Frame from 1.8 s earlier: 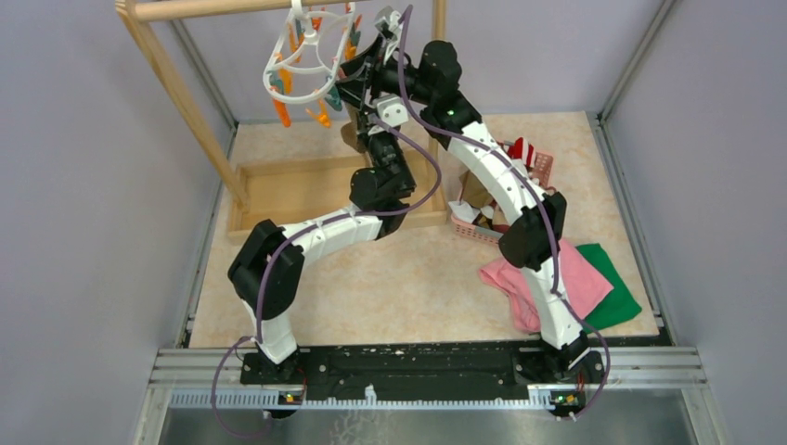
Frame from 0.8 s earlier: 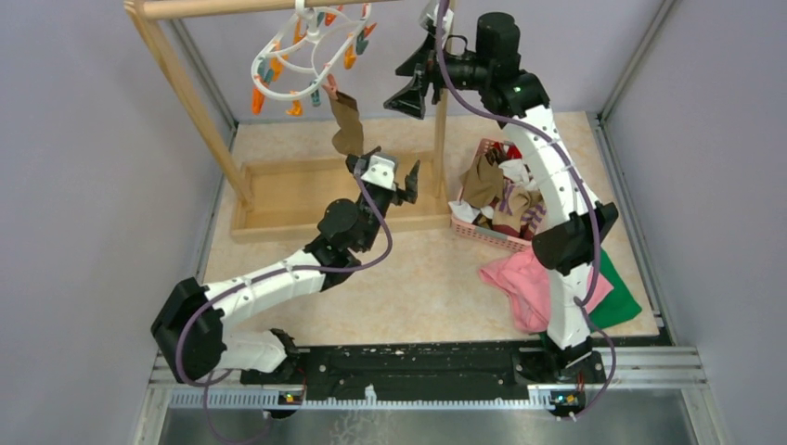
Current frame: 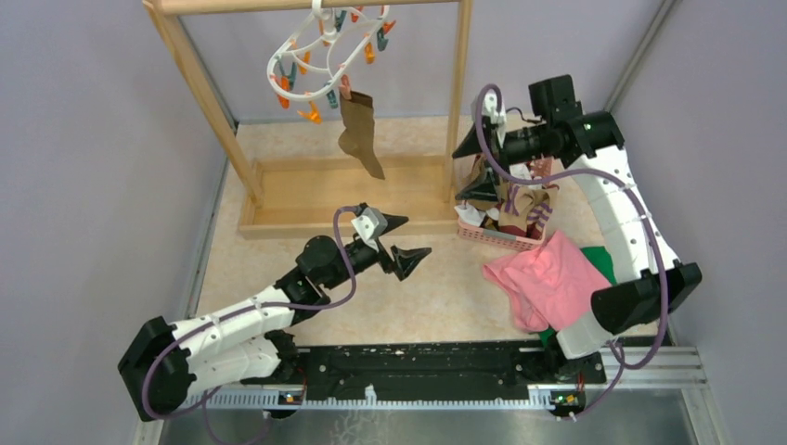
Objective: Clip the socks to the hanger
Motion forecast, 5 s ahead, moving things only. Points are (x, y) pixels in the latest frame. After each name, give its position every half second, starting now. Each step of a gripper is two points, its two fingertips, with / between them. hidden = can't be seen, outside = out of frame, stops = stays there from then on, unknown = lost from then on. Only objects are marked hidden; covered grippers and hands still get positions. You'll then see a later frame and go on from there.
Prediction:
brown sock: (486, 184) (486, 184) (486, 184) (486, 184) (486, 184) (482, 194) (460, 222) (452, 229) (451, 225) stops
robot's left gripper: (409, 220)/(430, 248) (408, 231)/(429, 256) (404, 227)/(427, 248) (407, 230)/(428, 250) (405, 235)/(425, 256) (419, 237)/(434, 271) (427, 230)/(442, 264) (440, 236)/(449, 252) (438, 231)/(449, 244) (439, 225)/(450, 237) (447, 225)/(458, 240)
robot's right gripper: (455, 195)/(453, 157) (493, 205)/(508, 183) (475, 185)/(488, 172) (486, 191)/(492, 185) (488, 188)/(488, 188) (485, 175)/(486, 175) (466, 199)/(466, 199) (461, 205)/(461, 205) stops

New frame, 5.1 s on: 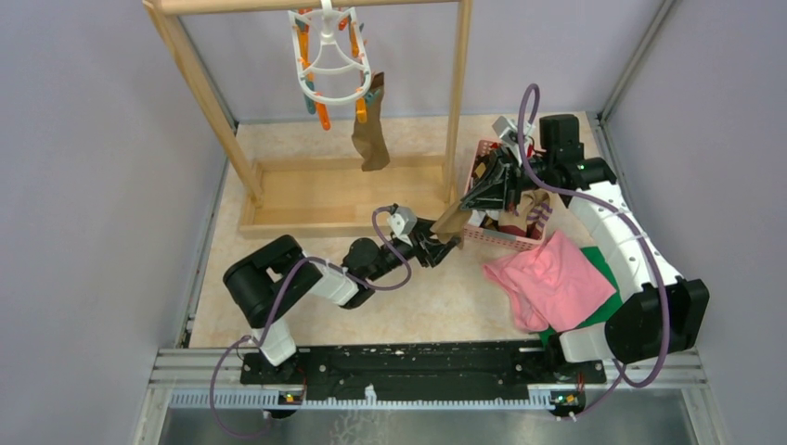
brown sock: (451, 222) (441, 232) (431, 242) (421, 246) (412, 232) (402, 228) (403, 230) (409, 243) (415, 249) (420, 248) (421, 245)
robot's left gripper: (450, 224)/(461, 238) (450, 236)/(450, 236) (439, 232)/(439, 232) (425, 233)/(425, 233) (407, 217)/(407, 217) (399, 213)/(399, 213) (397, 213)/(397, 213) (396, 217)/(397, 215) (378, 231)/(395, 253) (386, 241)/(400, 279) (404, 235)/(418, 265)
robot's right gripper: (458, 205)/(458, 205) (457, 205)/(457, 205) (459, 210)/(458, 192) (456, 228)/(454, 204) (426, 240)/(426, 222) (413, 243)/(413, 239) (411, 241)/(412, 233) (408, 246)/(408, 246) (415, 240)/(415, 240) (417, 232)/(417, 232) (418, 232)/(418, 232)

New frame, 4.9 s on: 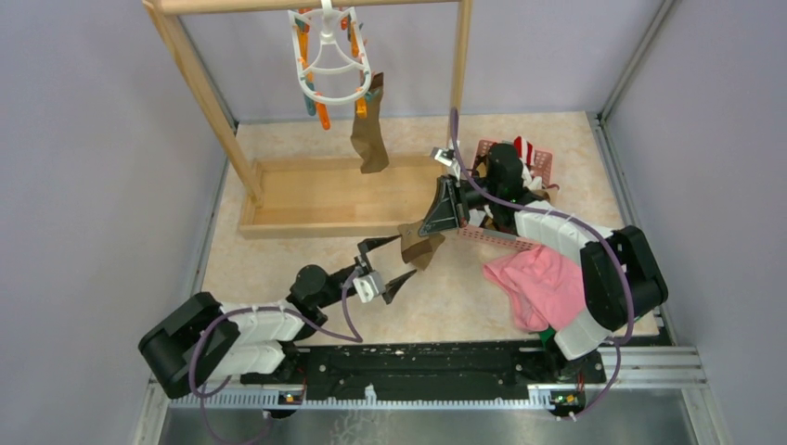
brown sock: (421, 245) (425, 248) (422, 241) (418, 247) (422, 252) (427, 255) stops
robot's left gripper: (403, 237)/(417, 269) (413, 239)/(413, 241) (409, 231)/(409, 231) (416, 237)/(416, 237) (422, 244)/(422, 244) (421, 246)/(423, 248) (384, 242)/(396, 274) (404, 231)/(413, 256) (415, 235)/(415, 235) (401, 218)/(409, 230) (368, 197)/(391, 219)
robot's right gripper: (418, 232)/(418, 232) (418, 232)/(418, 232) (421, 231)/(418, 223) (439, 241)/(435, 218) (431, 242)/(428, 228) (427, 238)/(427, 237) stops

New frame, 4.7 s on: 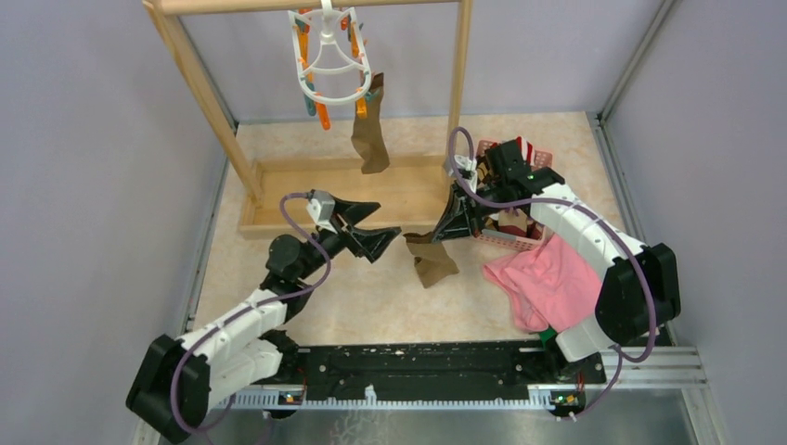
brown sock: (370, 128) (370, 128) (370, 128) (370, 128) (370, 128) (370, 126) (368, 125) (359, 124) (352, 123) stops
robot's left gripper: (380, 205)/(399, 226) (365, 182)/(390, 202) (349, 143)/(376, 153) (349, 126)/(378, 141) (351, 114)/(378, 125) (360, 103)/(370, 106) (345, 101)/(352, 102) (311, 101)/(317, 101) (303, 105)/(312, 106) (299, 120)/(315, 122) (317, 165)/(343, 181)

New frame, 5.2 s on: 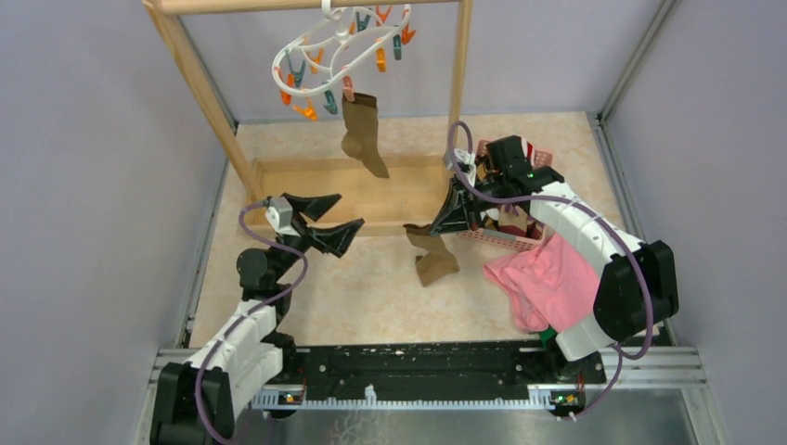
brown sock: (433, 254) (425, 253) (418, 252) (411, 249) (392, 247) (381, 244) stops
robot's left gripper: (340, 195)/(361, 217) (389, 227)/(398, 260) (395, 223)/(400, 238) (397, 231)/(397, 231) (380, 228)/(380, 228) (372, 226)/(372, 226) stops
robot's right gripper: (429, 231)/(429, 231) (420, 227)/(420, 227) (411, 229)/(411, 228) (412, 228)/(408, 219) (405, 182)/(395, 142) (371, 132)/(369, 103) (357, 124)/(356, 98) (349, 118)/(349, 91) (342, 118)/(341, 90) (338, 116)/(336, 88) (334, 112)/(334, 85)

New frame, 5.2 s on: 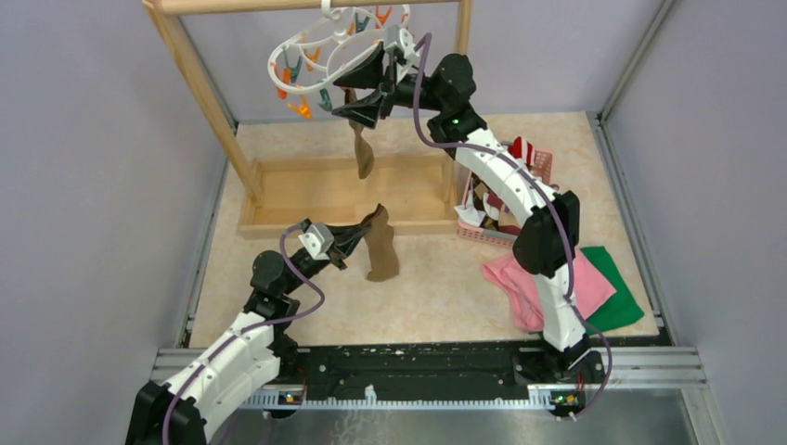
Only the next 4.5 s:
brown sock: (380, 243) (380, 243) (384, 246) (390, 249) (432, 255) (478, 259) (477, 258) (469, 250) (465, 252) (411, 240)
robot's left gripper: (370, 224)/(370, 224) (369, 223)/(369, 223) (369, 223)/(369, 223) (384, 232)/(384, 232) (438, 225)/(438, 225) (484, 241)/(484, 241) (482, 237)/(482, 237) (467, 220)/(467, 220) (462, 222)/(462, 222) (410, 230)/(410, 230)
robot's right gripper: (330, 111)/(331, 85) (336, 137)/(340, 114) (338, 132)/(342, 101) (384, 169)/(385, 139) (388, 167)/(394, 141) (385, 162)/(398, 138) (391, 167)/(406, 139) (386, 161)/(402, 137) (387, 162)/(401, 139) (379, 176)/(395, 139)

